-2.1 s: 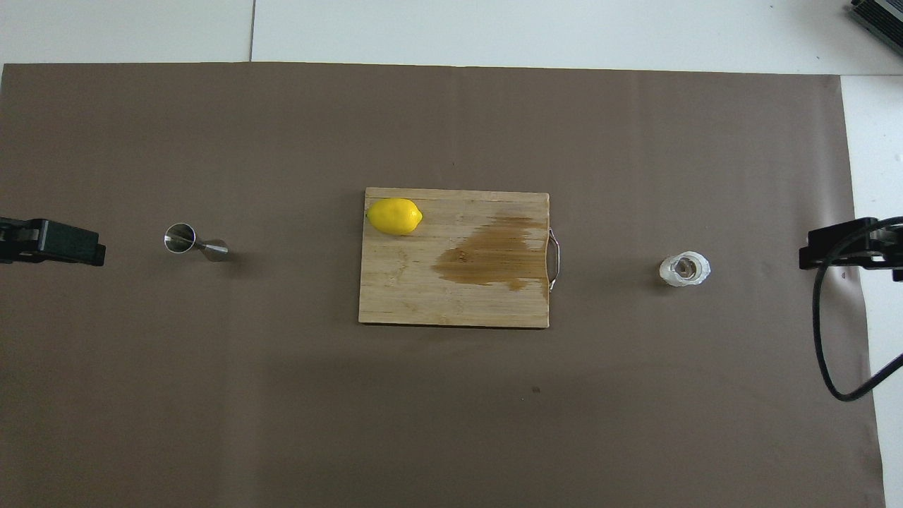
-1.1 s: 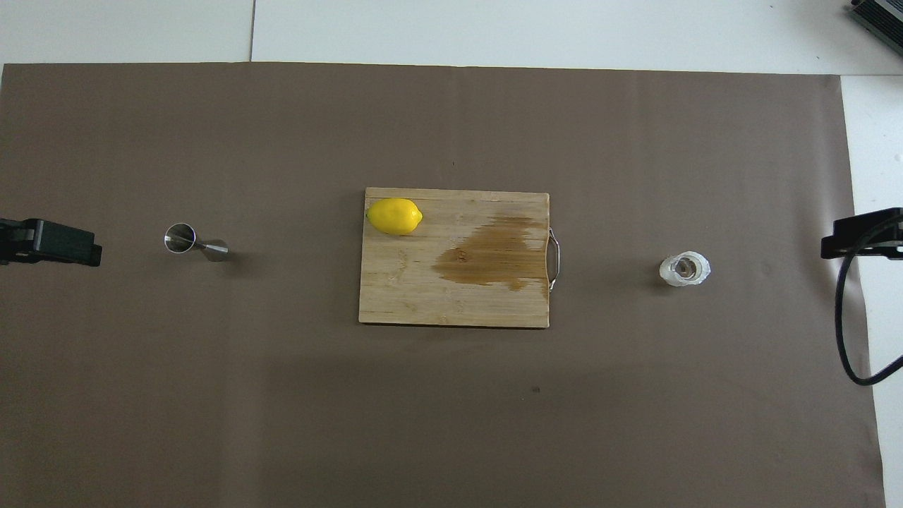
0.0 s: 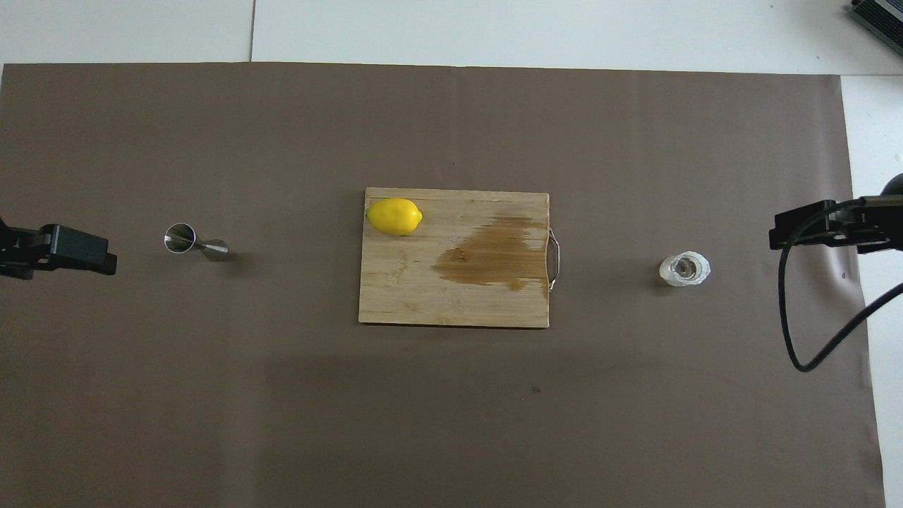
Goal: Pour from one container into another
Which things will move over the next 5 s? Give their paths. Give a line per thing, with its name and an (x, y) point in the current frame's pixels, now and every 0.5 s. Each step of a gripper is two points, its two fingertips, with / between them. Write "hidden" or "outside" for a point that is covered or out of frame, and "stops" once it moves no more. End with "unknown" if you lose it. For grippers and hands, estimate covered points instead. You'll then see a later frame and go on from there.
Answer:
robot's left gripper: (104, 266)/(25, 270) (142, 252)/(87, 277) (143, 248)/(105, 292) (165, 234)/(143, 288) (159, 206)/(149, 264) (165, 209)/(156, 265) (175, 210)/(167, 263) (178, 207)/(171, 261) (180, 208)/(174, 260) (184, 214)/(179, 256) (187, 220)/(184, 250)
robot's right gripper: (860, 242)/(777, 238) (851, 241)/(770, 244) (840, 255)/(762, 258) (845, 252)/(767, 255) (851, 240)/(776, 253) (842, 230)/(779, 267) (836, 223)/(784, 273) (837, 221)/(785, 271) (854, 225)/(798, 275) (876, 227)/(816, 279) (827, 229)/(773, 287)

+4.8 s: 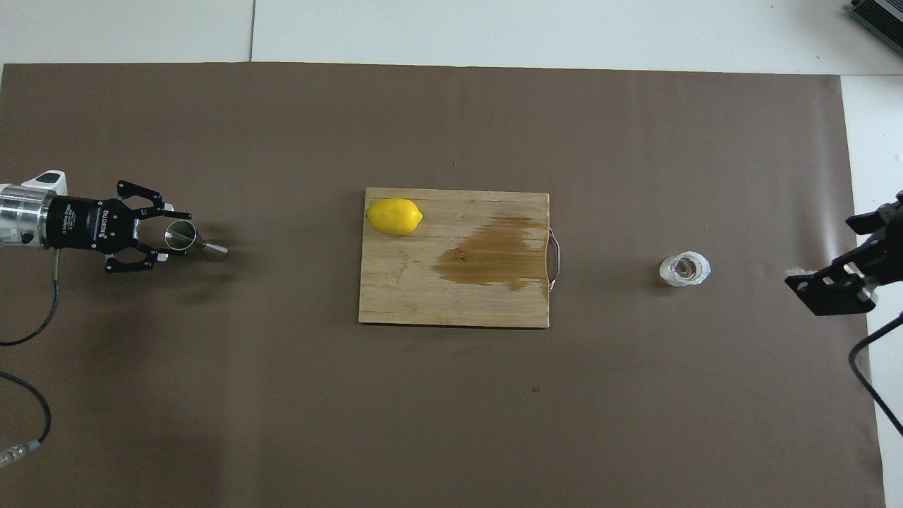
steel jigger: (195, 241) (195, 241) (203, 236) (249, 219) (291, 210) (355, 203) (440, 215) (479, 236) (485, 248) stops
robot's left gripper: (186, 218)/(182, 252) (187, 221)/(184, 250) (195, 216)/(192, 245) (242, 199)/(238, 231) (297, 180)/(296, 216) (385, 173)/(391, 207) (453, 188)/(464, 220) (478, 213)/(487, 243) (480, 227)/(488, 256) stops
robot's right gripper: (852, 226)/(795, 282) (792, 238)/(754, 303) (787, 230)/(758, 299) (774, 224)/(753, 291) (742, 222)/(726, 284) (717, 230)/(703, 286) (710, 225)/(700, 279) (698, 227)/(688, 279) (693, 239)/(685, 290) stops

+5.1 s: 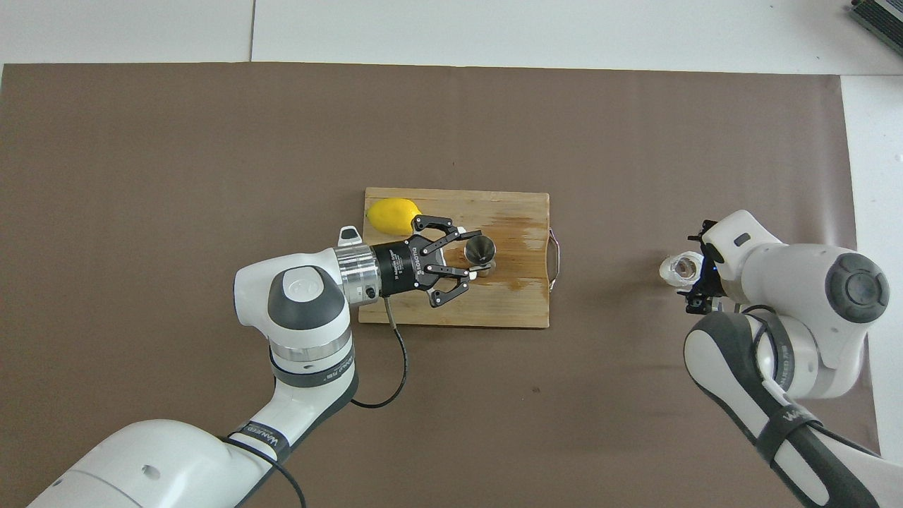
small clear glass: (684, 270) (684, 270) (684, 270) (684, 270) (683, 270) (682, 267) (681, 267) (682, 268) (684, 265) (681, 262) (661, 245)
robot's left gripper: (477, 233)/(485, 261) (477, 232)/(485, 263) (467, 222)/(481, 272) (467, 220)/(481, 273) (468, 206)/(485, 264) (444, 196)/(460, 258) (409, 197)/(416, 262) (345, 194)/(336, 262) (300, 199)/(273, 258) (253, 201)/(204, 235) (200, 171)/(146, 190)
robot's right gripper: (692, 239)/(682, 288) (689, 238)/(679, 287) (690, 239)/(681, 287) (695, 239)/(686, 287) (691, 243)/(684, 283) (688, 248)/(683, 279) (687, 250)/(683, 277) (686, 253)/(682, 280) (689, 250)/(686, 277) (675, 237)/(673, 266) (668, 230)/(665, 261)

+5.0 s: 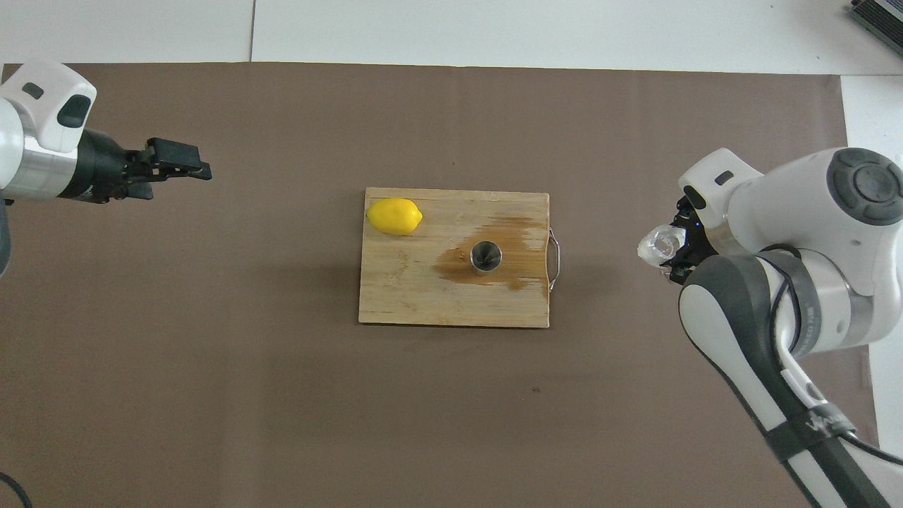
small clear glass: (662, 246) (656, 244) (638, 241) (612, 241) (587, 241) (567, 237) (540, 244) hidden hidden hidden hidden
robot's left gripper: (203, 172)/(149, 191) (170, 189)/(105, 198) (142, 238)/(68, 243) (120, 279)/(41, 283) (140, 285)/(61, 282) (136, 285)/(57, 280) (135, 284)/(57, 278) (135, 270)/(56, 264) stops
robot's right gripper: (668, 231)/(665, 261) (652, 229)/(648, 260) (630, 229)/(624, 261) (611, 232)/(604, 264) (597, 228)/(590, 260) (581, 217)/(572, 249) (559, 229)/(550, 261) (542, 232)/(533, 263) (543, 231)/(534, 262) (530, 238)/(523, 269) (534, 235)/(528, 267)

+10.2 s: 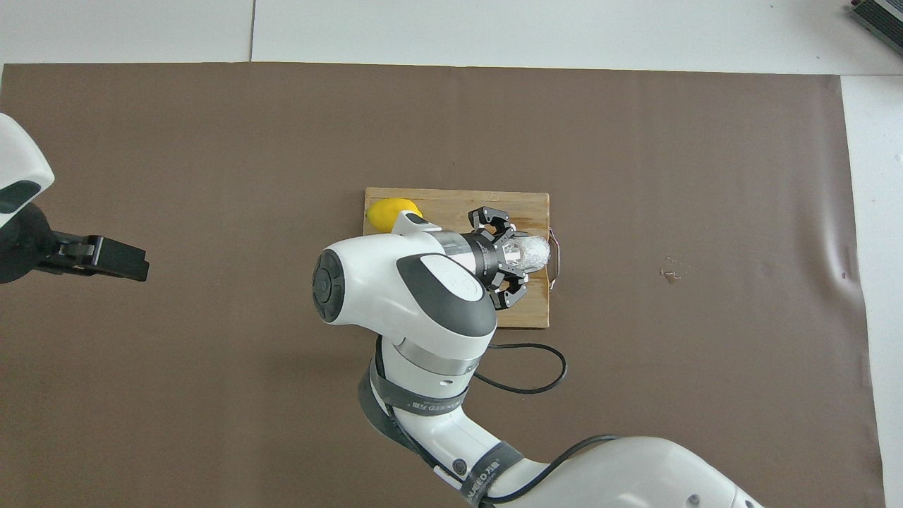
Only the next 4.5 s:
small clear glass: (525, 253) (522, 250) (519, 248) (514, 250) (513, 248) (511, 248) (512, 248) (527, 241) (563, 217) hidden
robot's right gripper: (522, 235)/(530, 266) (519, 234)/(527, 264) (515, 233)/(525, 263) (510, 233)/(521, 263) (509, 231)/(520, 260) (508, 232)/(520, 262) (509, 233)/(521, 262) (523, 225)/(533, 257) (567, 197)/(570, 231) (601, 176)/(596, 209)

